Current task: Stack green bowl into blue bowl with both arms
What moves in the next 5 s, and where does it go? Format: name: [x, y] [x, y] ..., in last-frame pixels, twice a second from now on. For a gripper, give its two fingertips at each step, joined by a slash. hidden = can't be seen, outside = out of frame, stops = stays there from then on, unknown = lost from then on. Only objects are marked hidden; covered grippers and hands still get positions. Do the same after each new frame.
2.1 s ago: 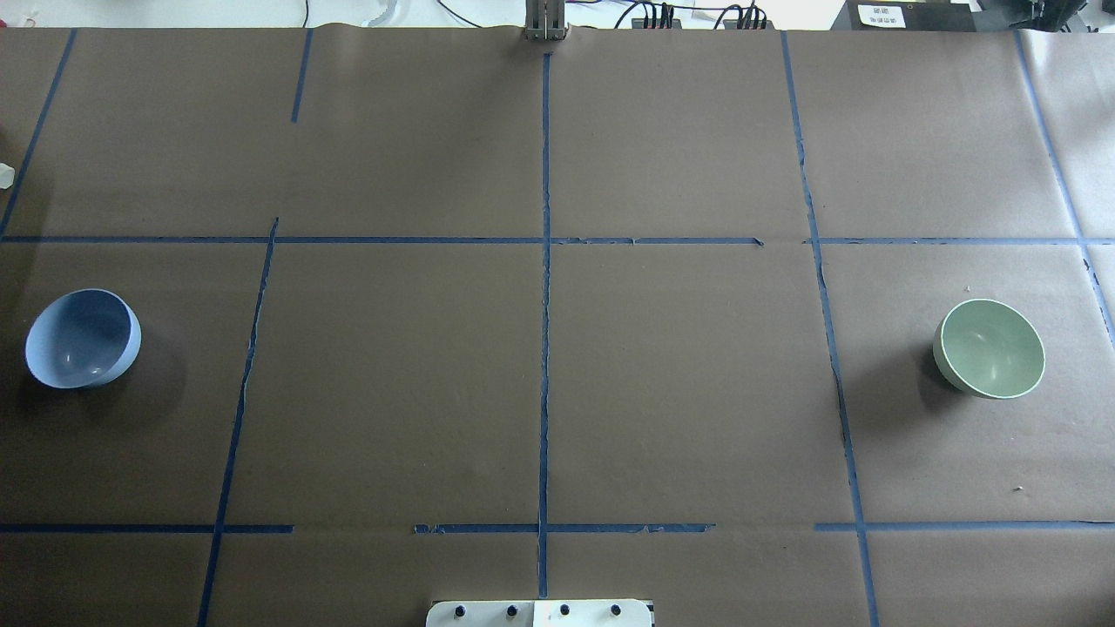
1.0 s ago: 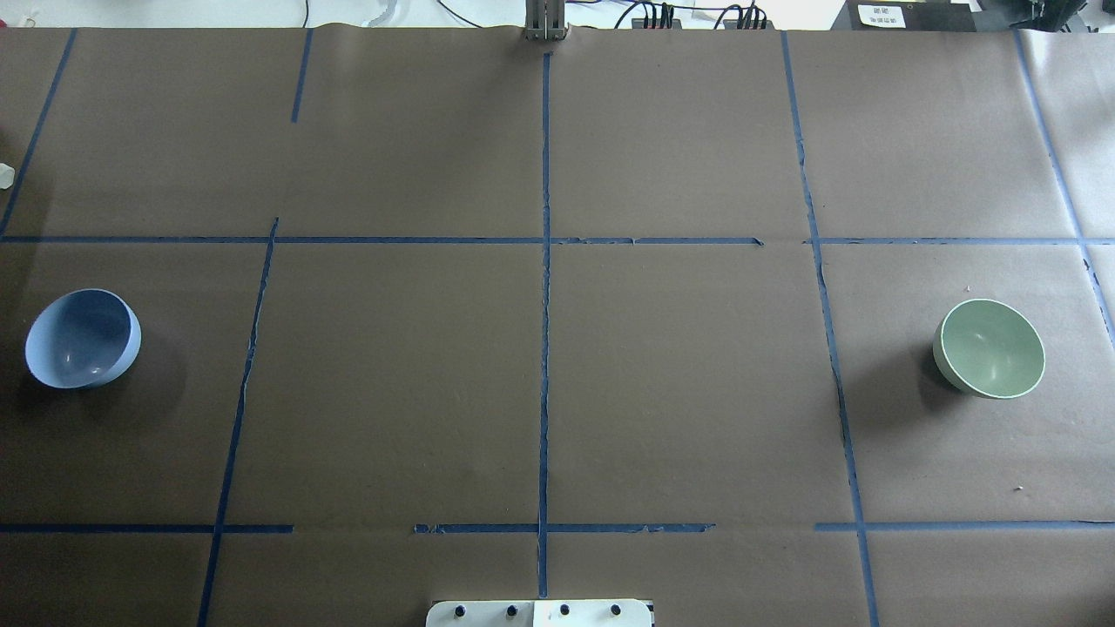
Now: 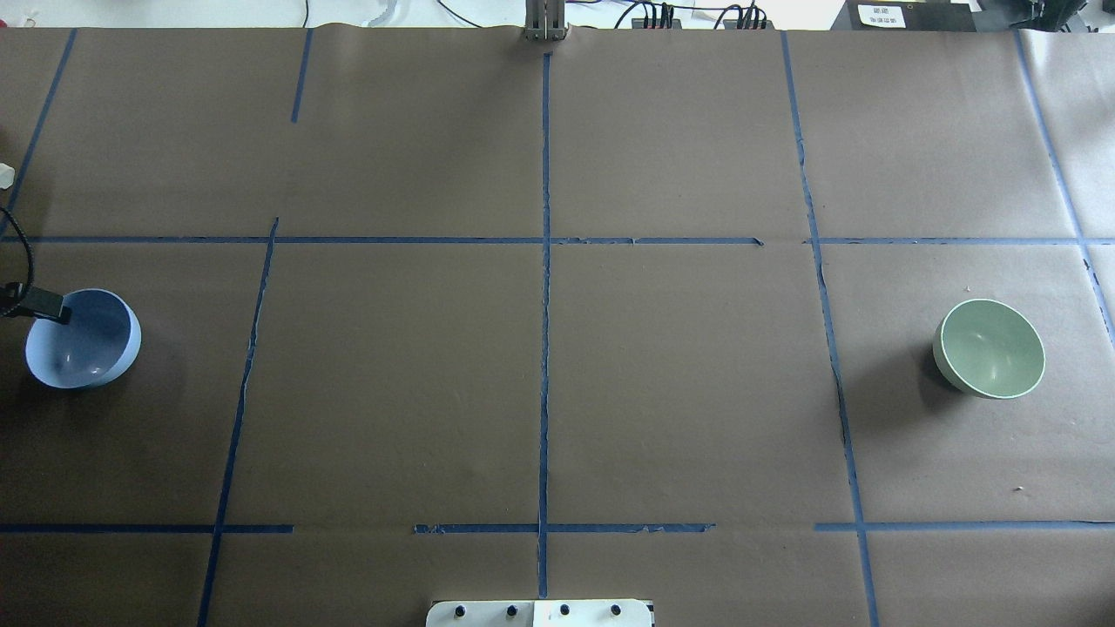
blue bowl: [84, 338] [96, 333] [121, 329] [302, 321] [484, 313] [519, 319] [531, 327] [538, 333] stops
robot's left gripper: [7, 315]/[71, 318] [40, 332]/[83, 333] [76, 329]/[79, 329] [207, 285]/[210, 284] [441, 326]/[444, 325] [496, 342]/[499, 341] [477, 343]/[502, 338] [300, 278]/[365, 281] outside/[35, 215] outside outside
robot's right gripper: outside outside outside outside outside outside outside outside [1060, 267]/outside [1018, 288]/[1080, 293] [1012, 330]/[1067, 335]

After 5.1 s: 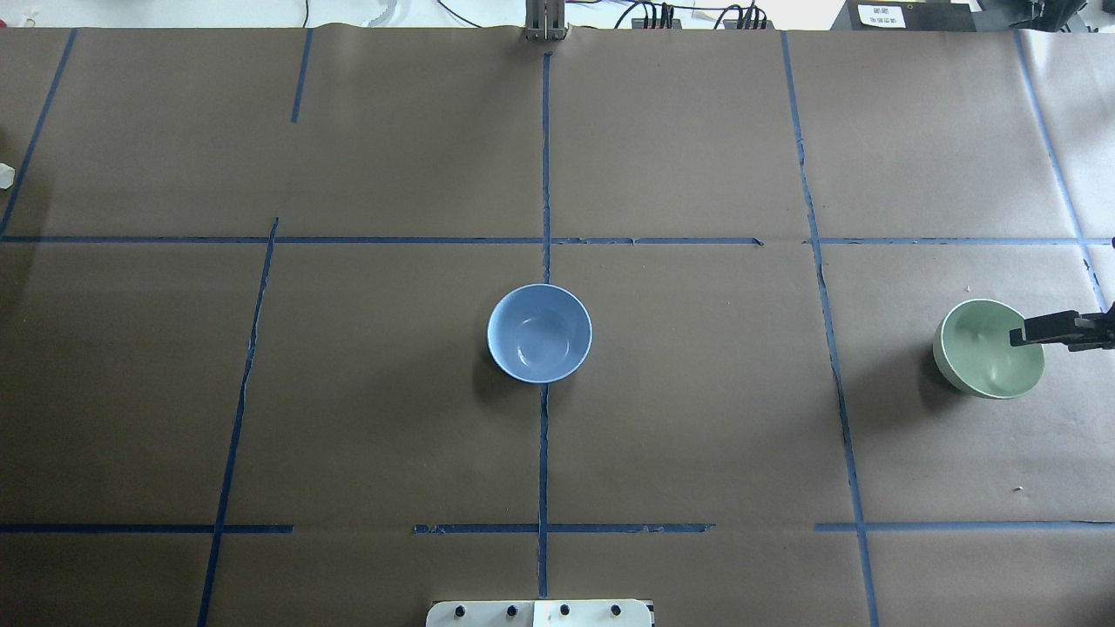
green bowl: [988, 348] [988, 348] [911, 302] [789, 260] [603, 279] [531, 327] stops
robot's right gripper: [1011, 336]/[1065, 341] [1011, 351]/[1036, 353] [989, 330]/[991, 330] [831, 261]/[834, 262] [625, 299]/[628, 301] [577, 354]/[580, 355] [581, 356]/[584, 358] [576, 344]/[598, 354] [629, 254]/[694, 275] [861, 178]/[931, 179] [1107, 203]/outside

